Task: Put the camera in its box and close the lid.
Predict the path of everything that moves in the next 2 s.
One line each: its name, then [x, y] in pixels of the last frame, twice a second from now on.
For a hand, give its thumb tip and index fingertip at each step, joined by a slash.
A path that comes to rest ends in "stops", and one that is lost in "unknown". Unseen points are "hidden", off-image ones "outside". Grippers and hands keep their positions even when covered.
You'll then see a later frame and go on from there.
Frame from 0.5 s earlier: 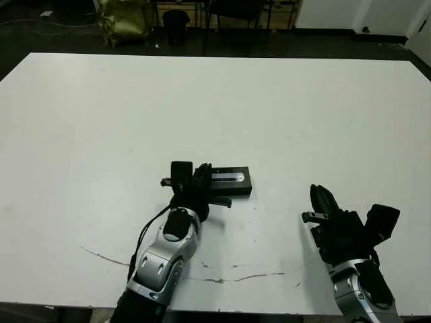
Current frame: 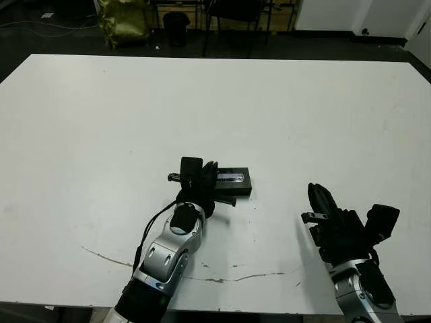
hand on the left: [234, 203]/[215, 163] [238, 209]/[222, 169] [207, 194]/[190, 142] [137, 184]/[113, 135] [143, 179]/[116, 138]
hand on the right: [303, 217]/[311, 184] [304, 218]/[313, 185] [306, 213]/[316, 178] [312, 199]/[326, 163] [307, 179]/[328, 143]

